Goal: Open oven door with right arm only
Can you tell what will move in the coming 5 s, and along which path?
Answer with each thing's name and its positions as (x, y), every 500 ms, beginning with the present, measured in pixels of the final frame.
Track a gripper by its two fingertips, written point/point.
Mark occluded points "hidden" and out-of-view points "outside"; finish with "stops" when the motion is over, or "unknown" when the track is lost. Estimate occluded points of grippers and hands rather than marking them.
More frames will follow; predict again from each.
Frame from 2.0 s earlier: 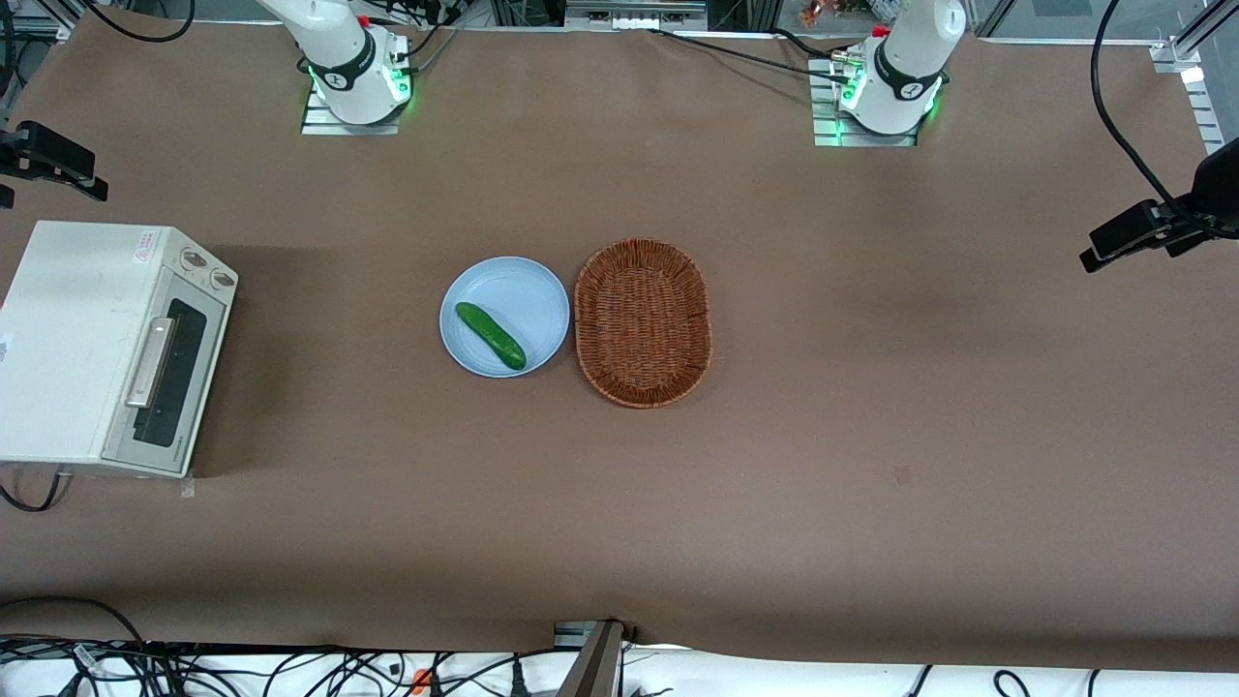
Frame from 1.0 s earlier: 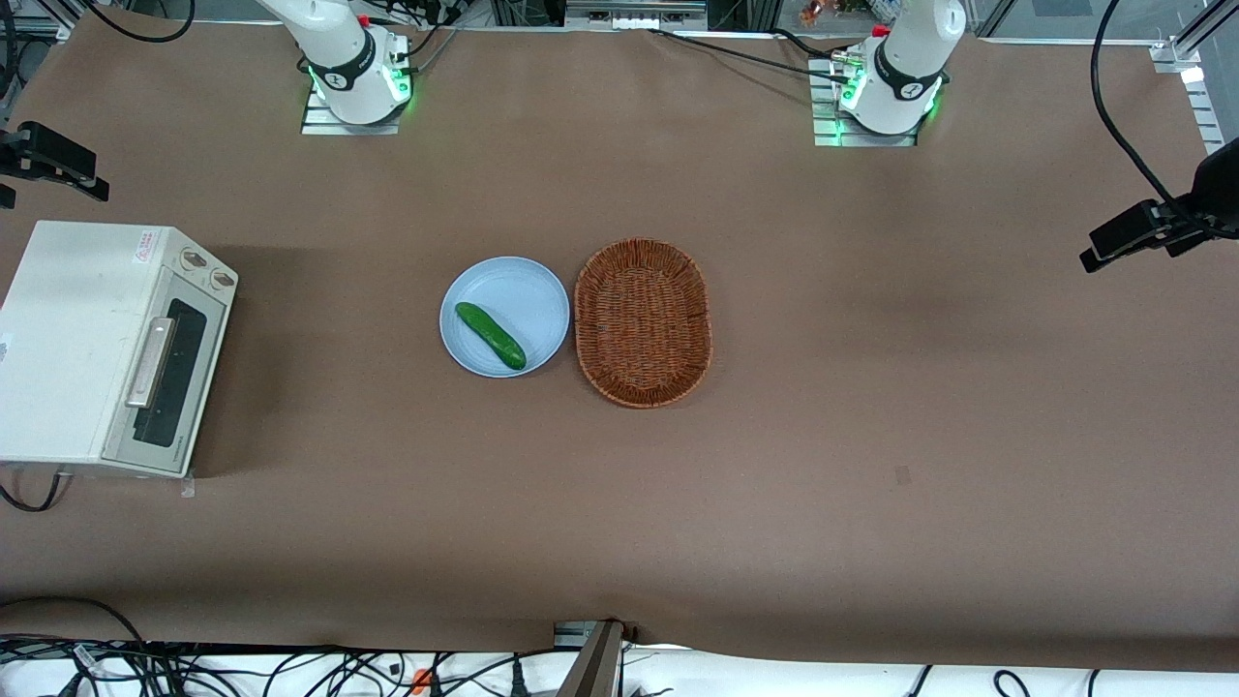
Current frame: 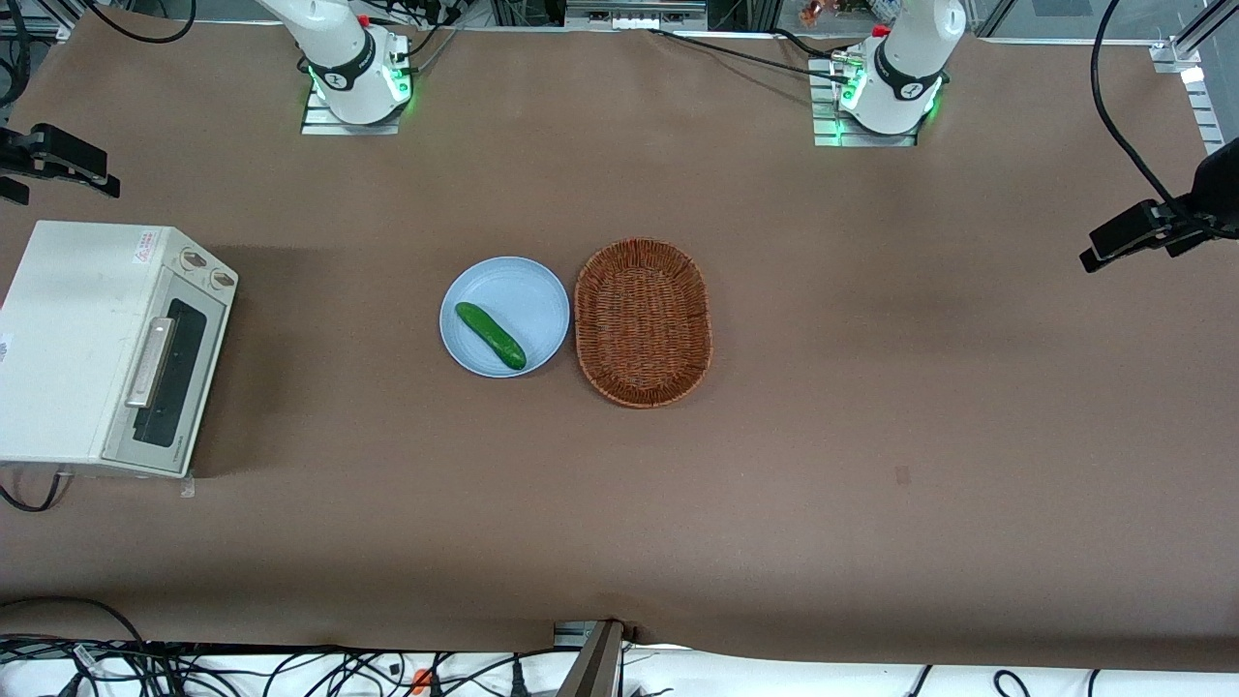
gripper: (32, 198)/(115, 191) (68, 214)/(144, 206) (151, 228)/(186, 222) (197, 272)/(200, 271) (195, 310)/(195, 310) (161, 328)/(162, 328) (147, 338)/(148, 337) (143, 345)/(144, 345) (145, 346)/(146, 346) (165, 349)/(165, 348) (190, 353)/(191, 353)

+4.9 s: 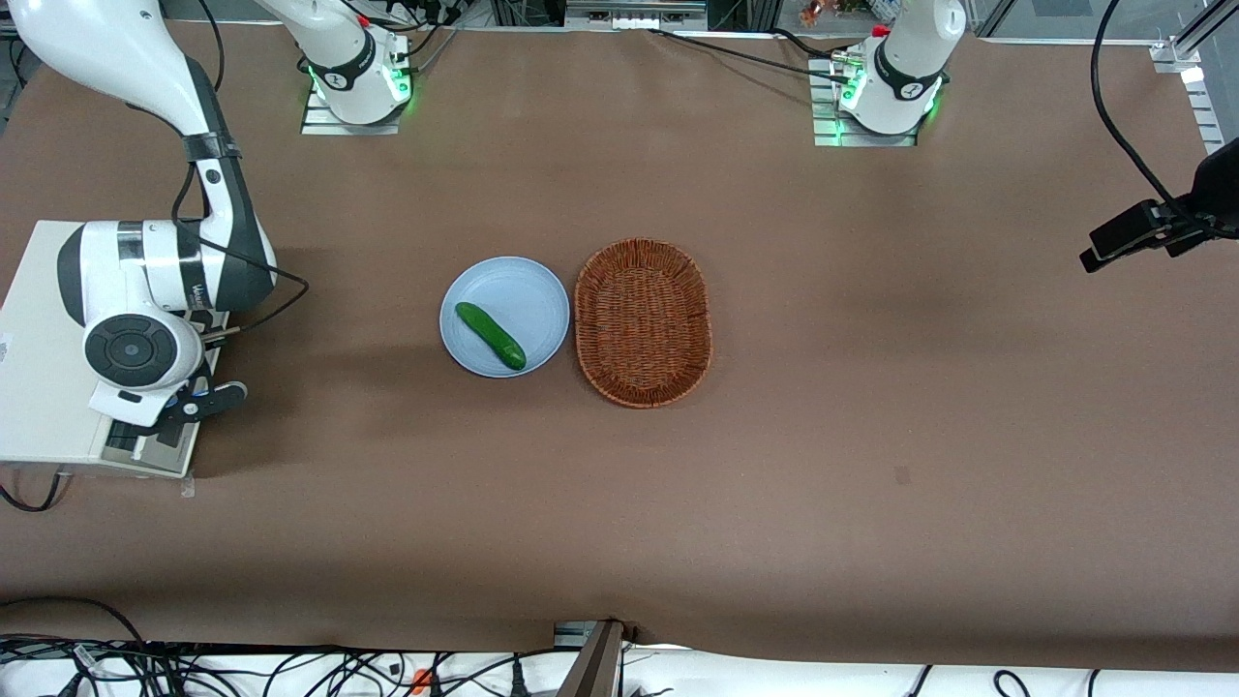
toaster oven door: (178, 376) (200, 380) (223, 385) (245, 389) stops
gripper: (182, 351)/(182, 351) (228, 362)/(228, 361) (287, 380)/(287, 380) (305, 389)/(306, 389) (307, 388)/(307, 388) (328, 379)/(329, 379) (321, 384)/(328, 383) (254, 386)/(304, 383) (165, 327)/(232, 323) (82, 243)/(157, 241) (58, 205)/(133, 207)

